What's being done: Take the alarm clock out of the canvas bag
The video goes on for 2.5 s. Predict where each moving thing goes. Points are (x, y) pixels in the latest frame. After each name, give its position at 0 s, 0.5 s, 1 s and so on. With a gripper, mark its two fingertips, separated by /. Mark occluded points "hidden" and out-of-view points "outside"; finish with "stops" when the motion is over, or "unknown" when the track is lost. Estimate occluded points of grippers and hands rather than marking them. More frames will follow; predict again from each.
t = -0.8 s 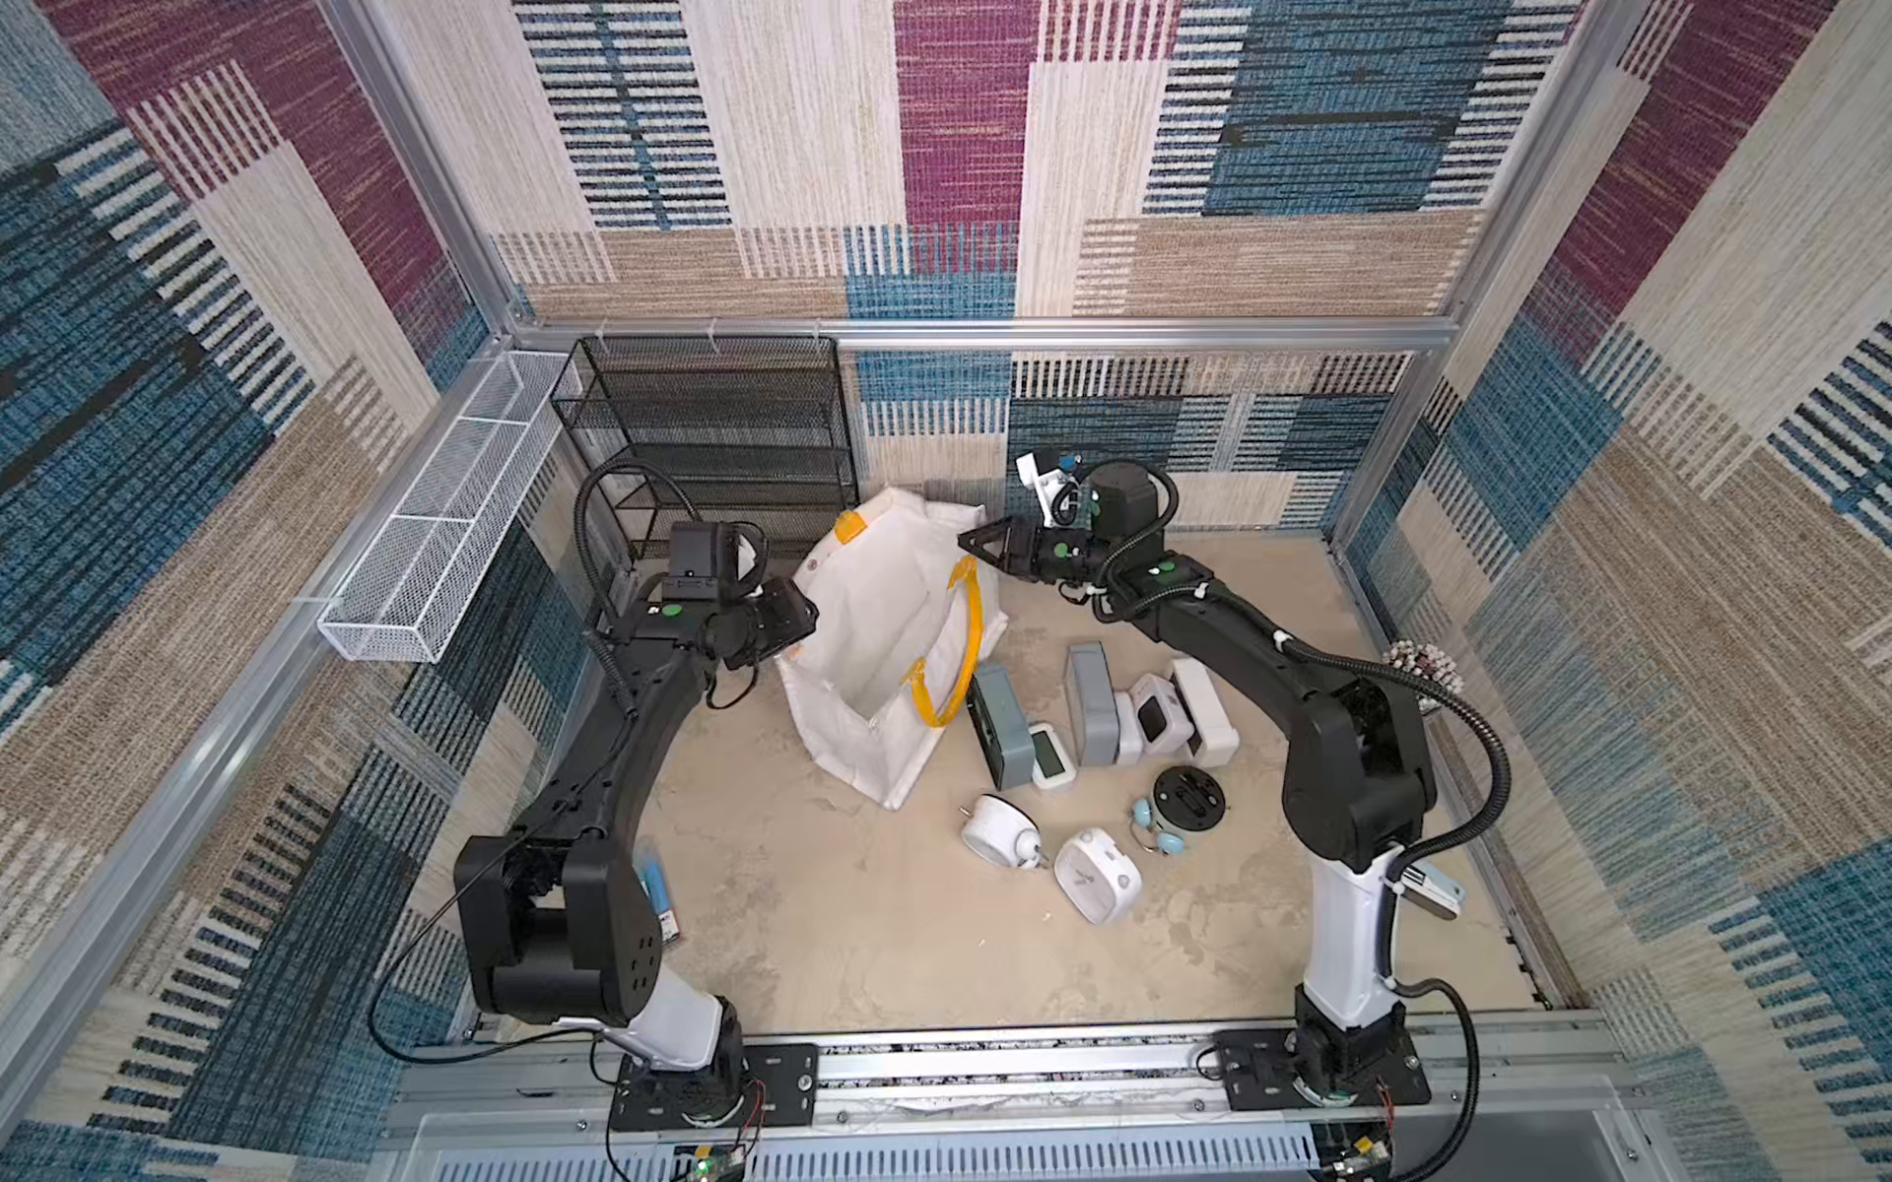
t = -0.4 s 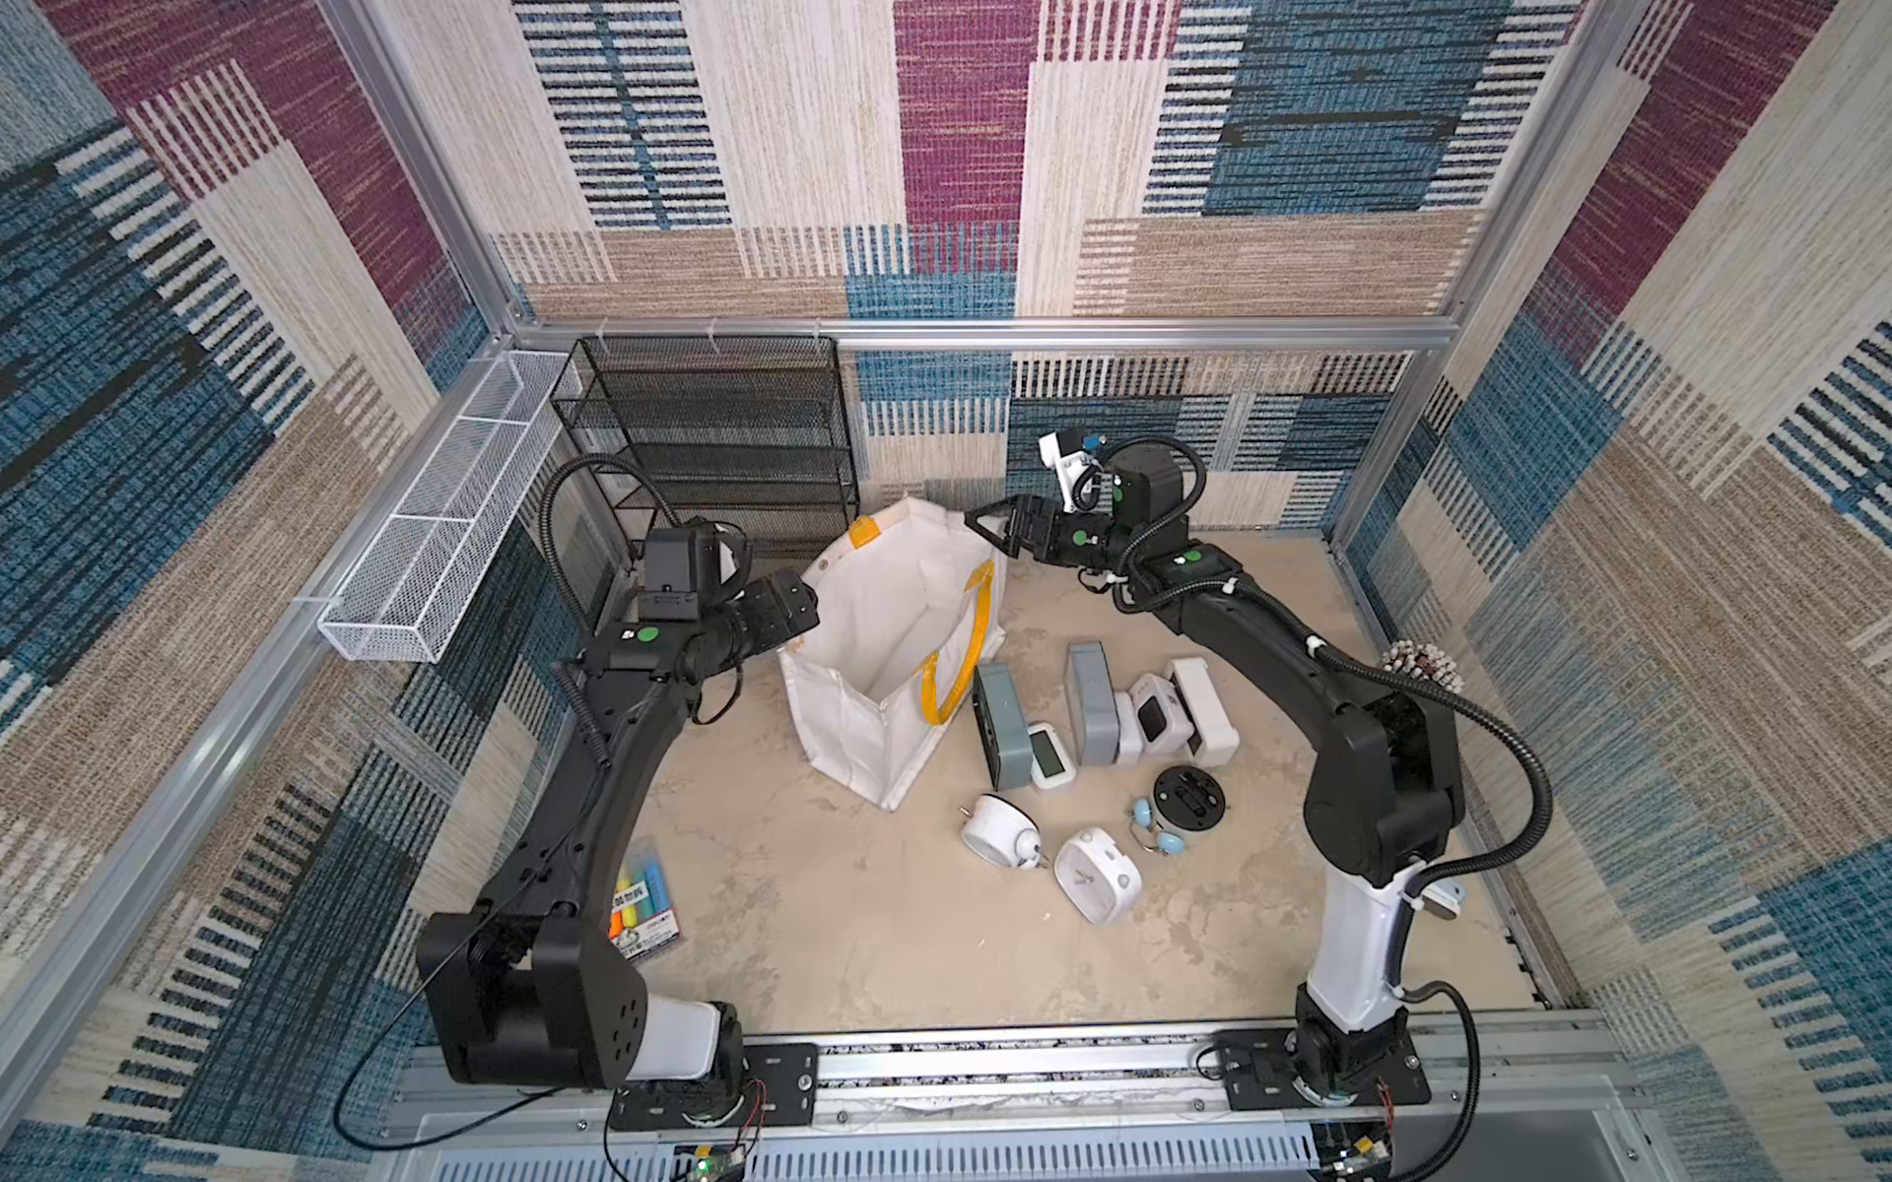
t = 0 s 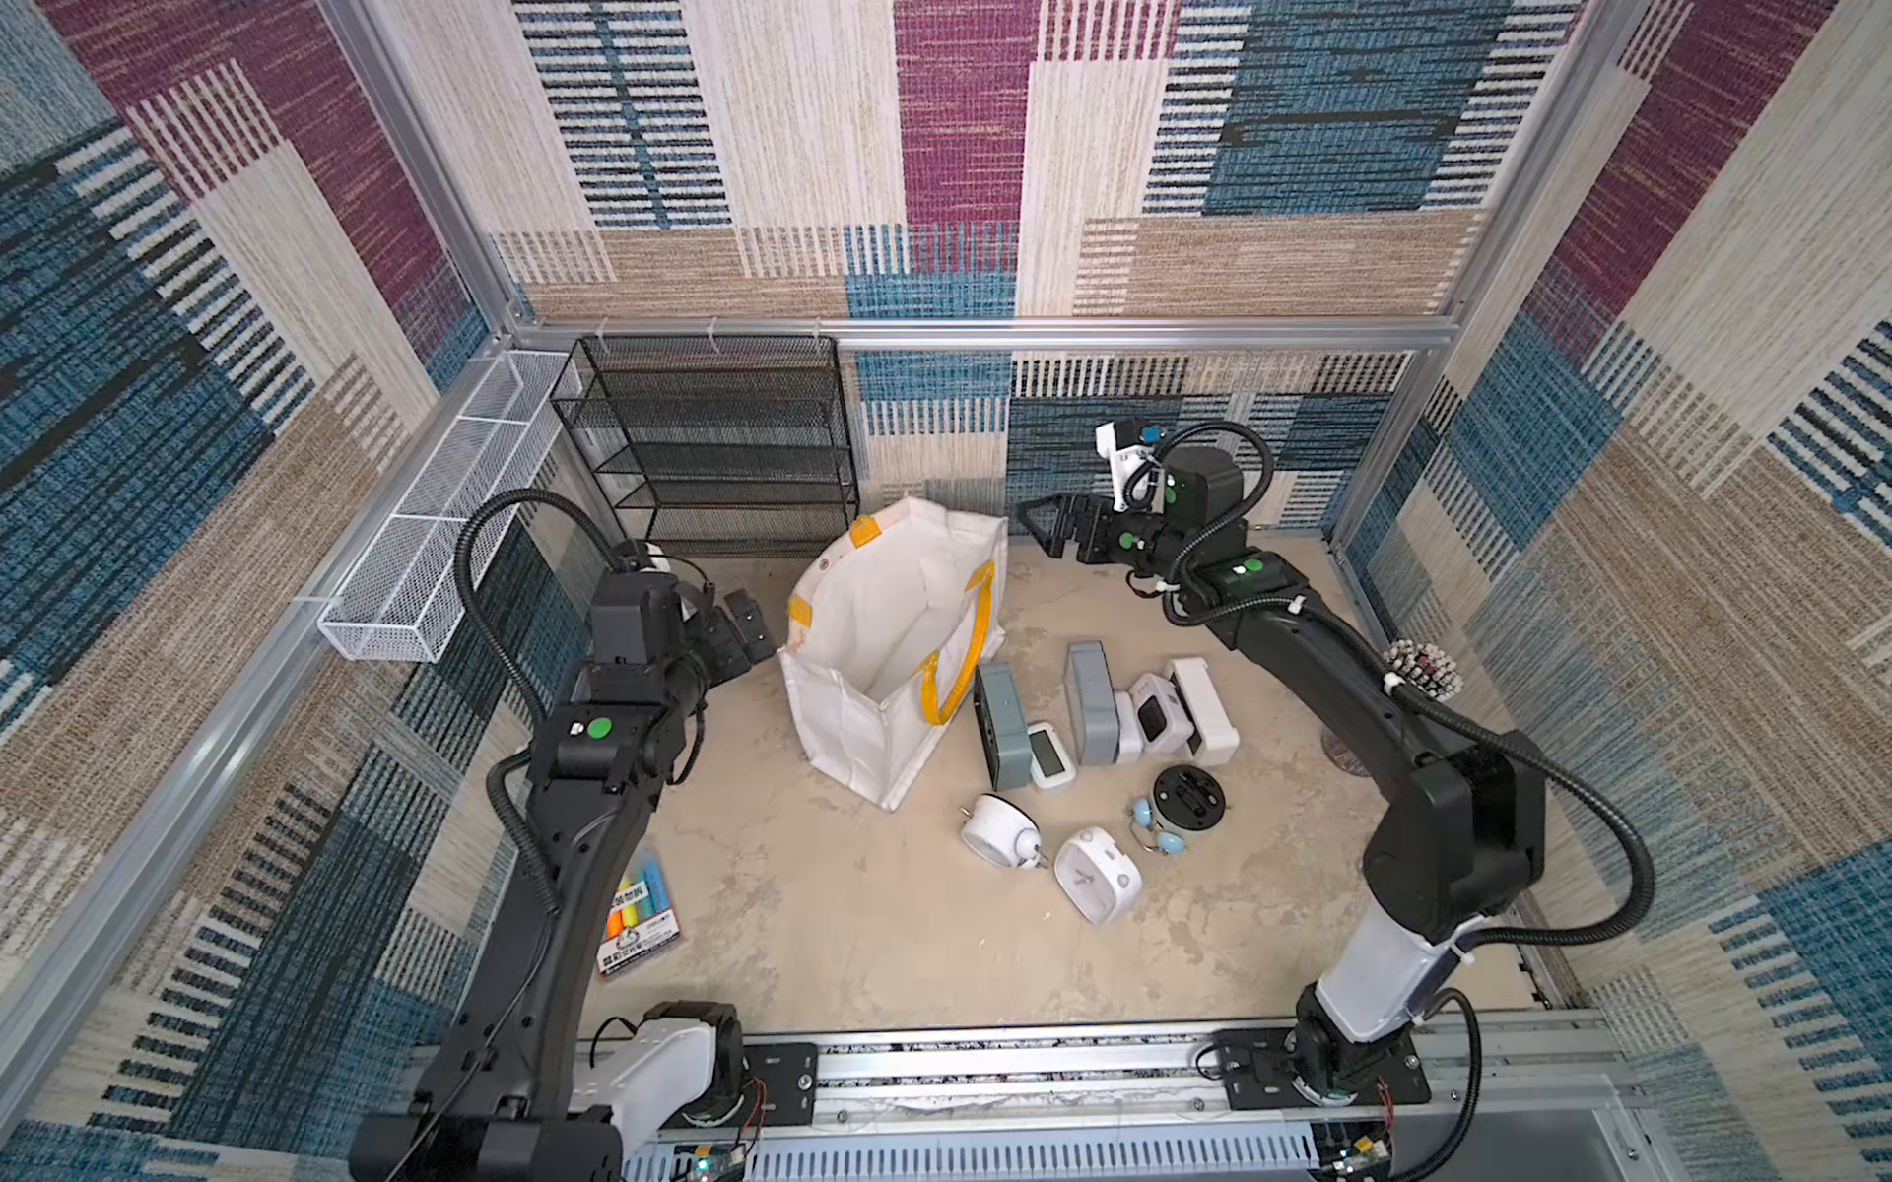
robot's left gripper: (677, 643)/(755, 608) (617, 771)/(700, 730) (661, 764)/(737, 739) (695, 731)/(769, 719) (701, 719)/(774, 710) unknown
robot's right gripper: (1019, 510)/(1069, 511) (1181, 647)/(1260, 640) (1221, 695)/(1301, 699) (1226, 676)/(1304, 680) (1222, 678)/(1299, 681) unknown

